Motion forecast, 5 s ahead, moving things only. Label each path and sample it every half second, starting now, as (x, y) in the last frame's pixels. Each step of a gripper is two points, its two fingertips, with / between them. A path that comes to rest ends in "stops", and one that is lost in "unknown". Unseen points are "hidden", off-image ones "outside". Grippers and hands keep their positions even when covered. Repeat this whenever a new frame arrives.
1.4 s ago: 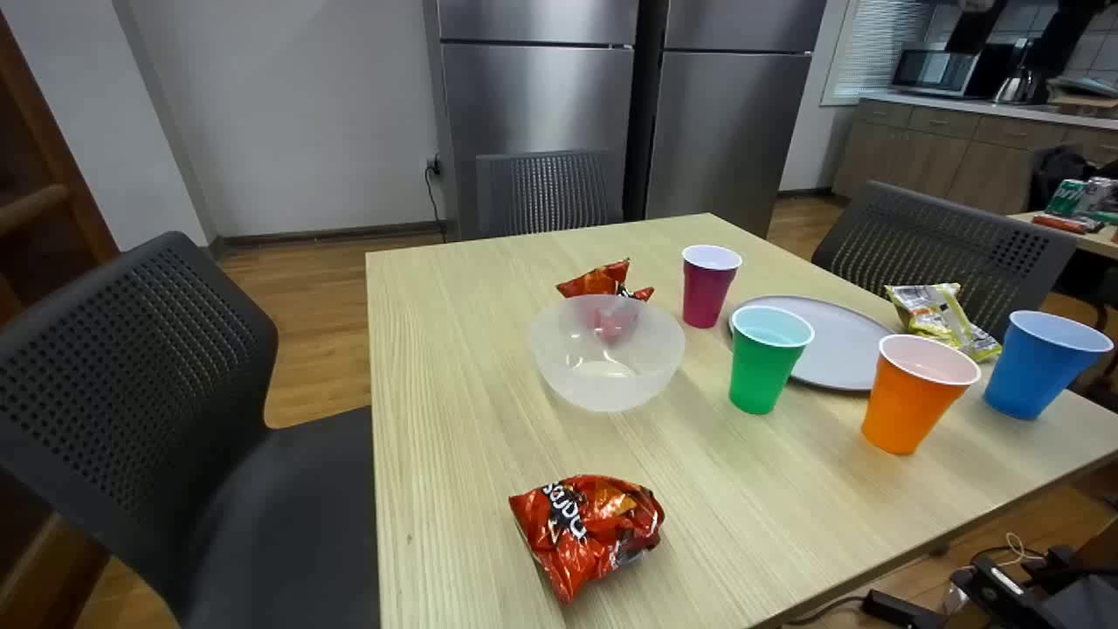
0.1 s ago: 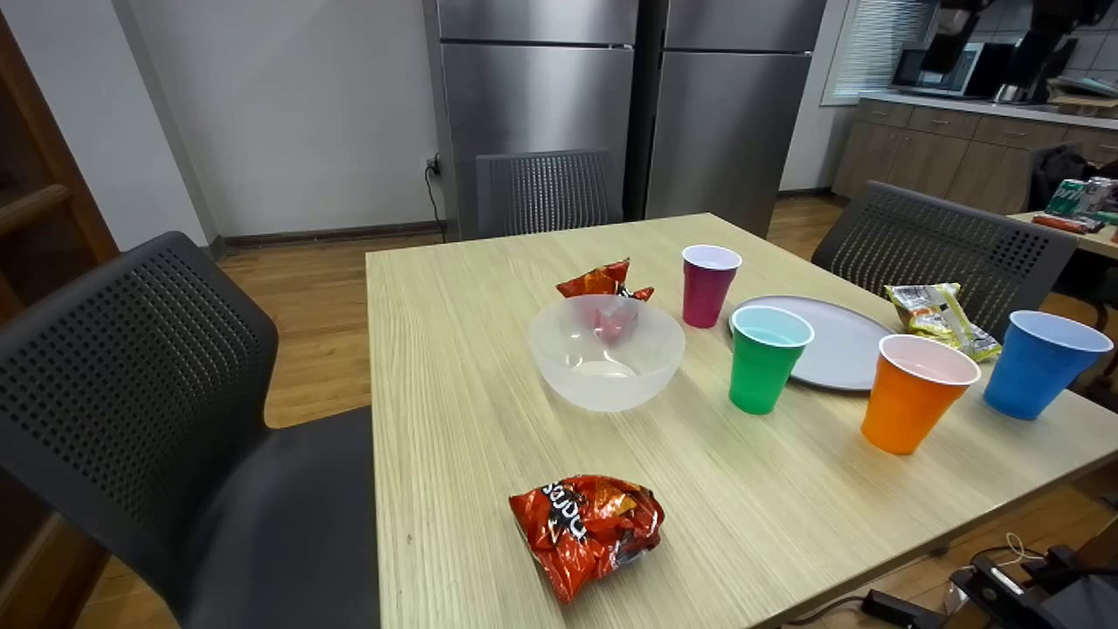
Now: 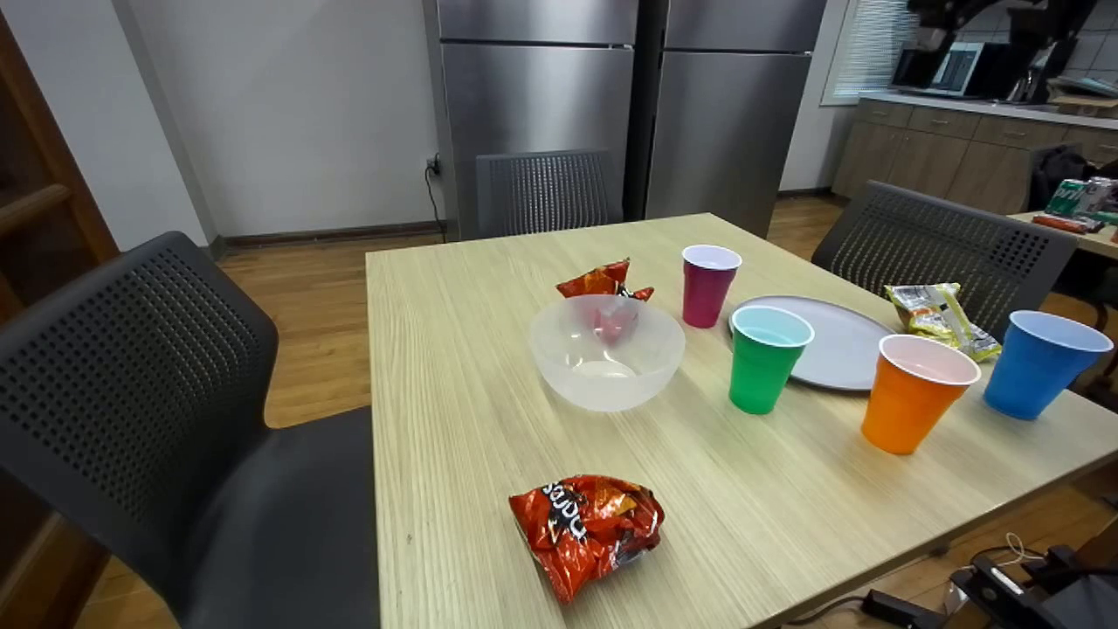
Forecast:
gripper: (986, 94)/(919, 86) (925, 154)/(860, 152) (896, 204)/(832, 208) (878, 228)/(813, 236) (873, 227)/(809, 235) (860, 259)/(797, 270) (829, 286)/(765, 297) (812, 303)/(749, 314) (807, 316)/(745, 327) (793, 329)/(753, 336) (773, 335)/(768, 336)

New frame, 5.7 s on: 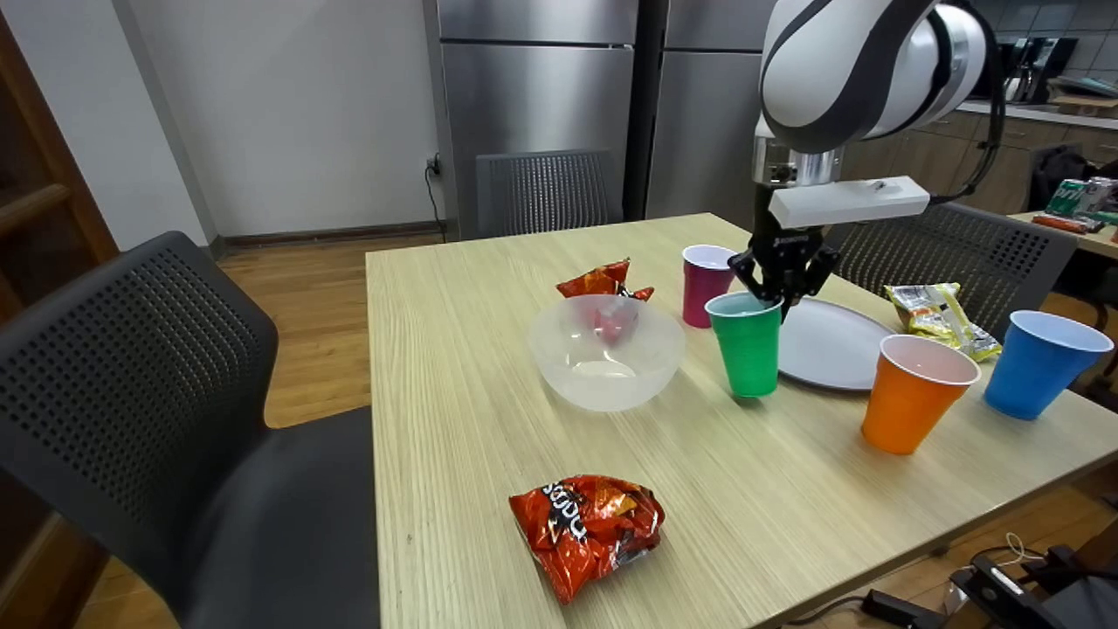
green plastic cup: (746, 342) (760, 307) (793, 276) (820, 263) (835, 254) (839, 255) (835, 270) (832, 283) stops
gripper: (776, 323)/(773, 324) (792, 291)/(788, 291) (827, 264)/(823, 264) (856, 256)/(852, 256) (872, 247)/(868, 246) (874, 251)/(869, 250) (867, 267)/(863, 266) (861, 278)/(857, 277) (869, 282)/(845, 277) (878, 257)/(821, 244) (860, 240)/(795, 225)

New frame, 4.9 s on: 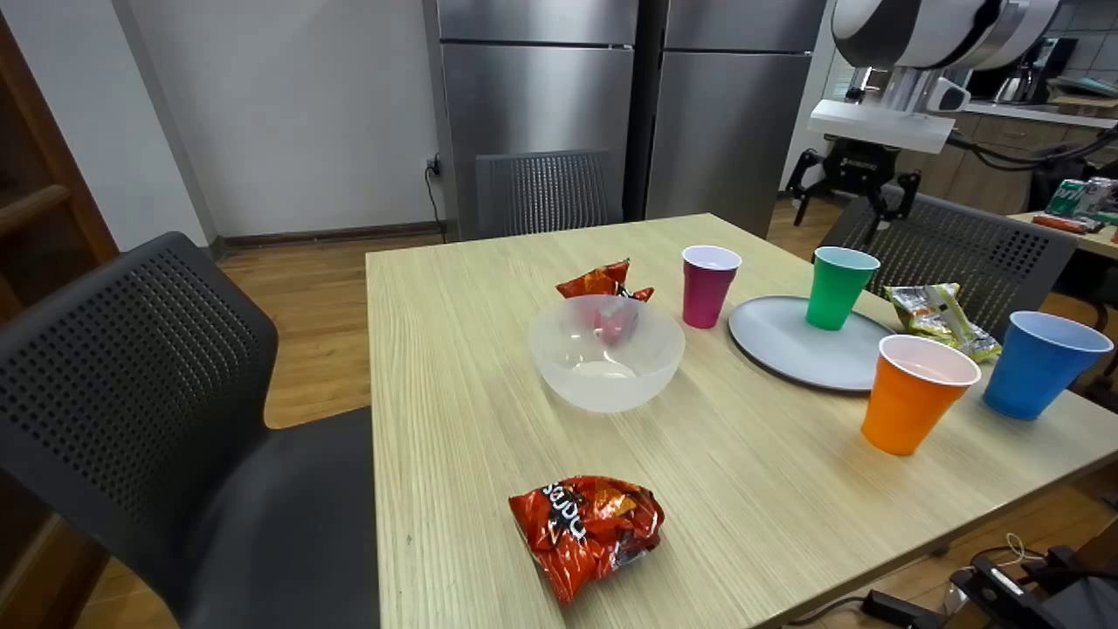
purple plastic cup: (707, 285) (707, 285) (707, 285) (707, 285) (707, 285) (707, 285) (707, 283) (705, 280) (711, 267) (727, 265) (749, 272)
gripper: (865, 241)/(800, 226) (822, 242)/(758, 227) (792, 247)/(730, 232) (773, 255)/(715, 241) (769, 268)/(713, 256) (758, 281)/(716, 273) (740, 281)/(731, 279) (733, 275)/(731, 275) (733, 261)/(731, 260) (763, 260)/(761, 259) (792, 271)/(789, 270)

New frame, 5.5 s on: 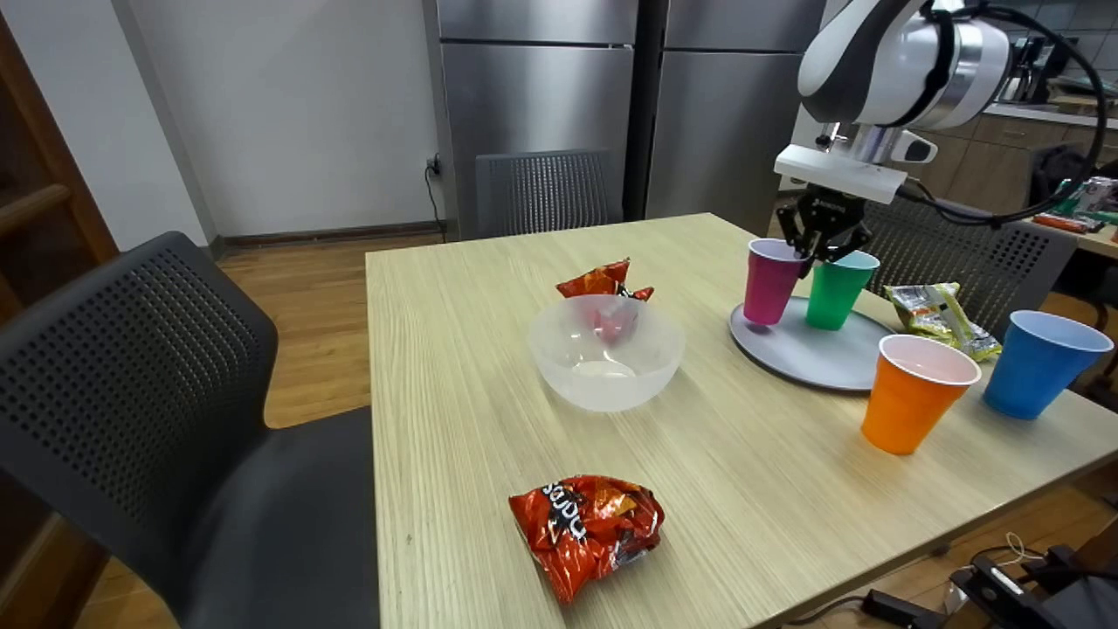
gripper: (803, 277)/(800, 277) (804, 288)/(802, 287) (817, 288)/(788, 278) (836, 265)/(776, 244) (873, 250)/(808, 229) (922, 240)/(854, 220) (944, 242)/(873, 222) (944, 247)/(873, 226) (973, 242)/(901, 223) (1000, 244)/(925, 232) (1000, 261)/(926, 252)

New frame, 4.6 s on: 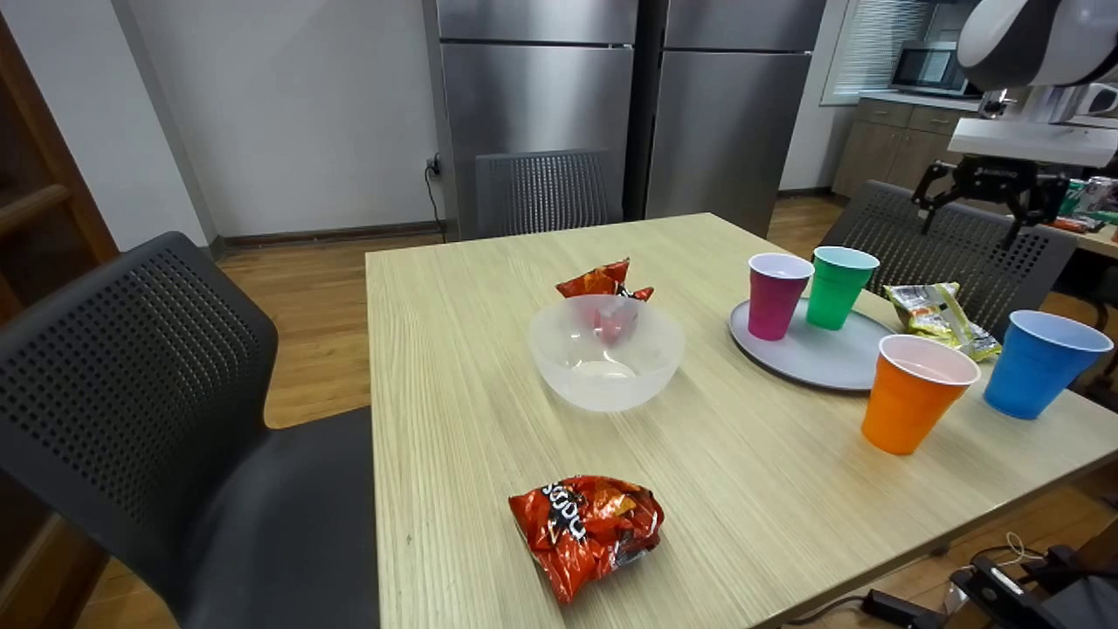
gripper: (1003, 246)/(927, 235) (999, 264)/(926, 256) (1009, 274)/(936, 271) (1023, 279)/(950, 285) (1023, 282)/(950, 287) (1013, 287)/(942, 293) (1001, 296)/(933, 303) (987, 303)/(923, 310) (982, 307)/(919, 312) (979, 306)/(917, 311) (962, 311)/(929, 314)

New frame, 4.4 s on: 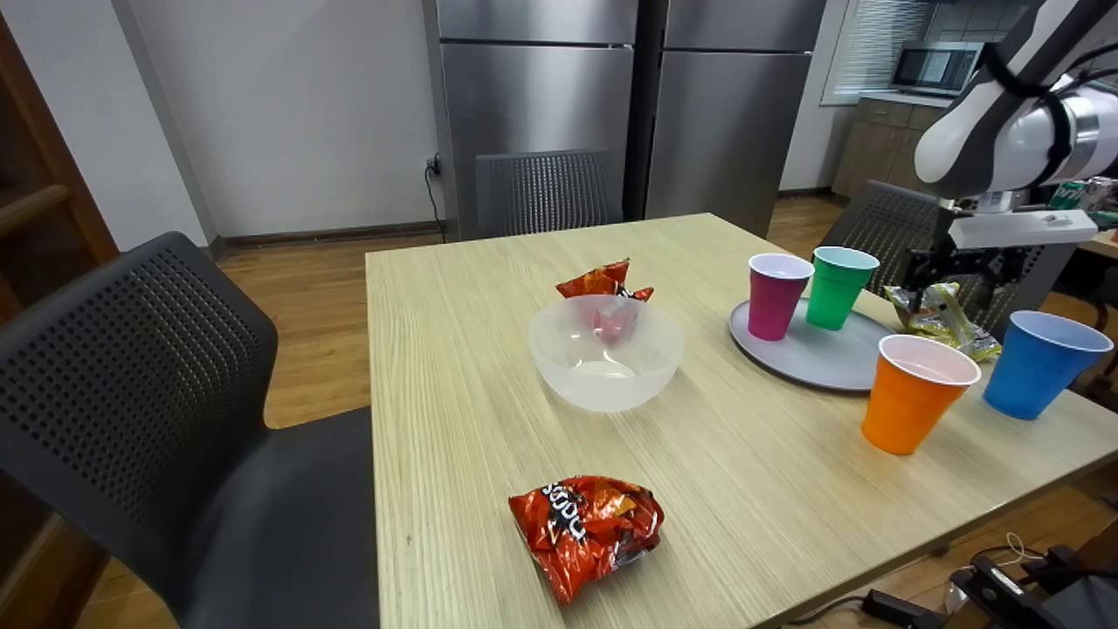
yellow snack bag: (940, 323) (940, 323) (941, 323) (943, 320) (948, 301) (941, 269) (935, 232) (919, 208) (870, 205) (807, 210) (761, 222)
gripper: (979, 306)/(917, 312) (966, 310)/(926, 314) (947, 314)/(943, 314) (946, 313)/(945, 313) (952, 290)/(951, 290) (946, 256)/(945, 256) (940, 216)/(939, 216) (927, 189)/(926, 189) (873, 185)/(873, 185) (811, 190)/(811, 190) (763, 199)/(762, 200)

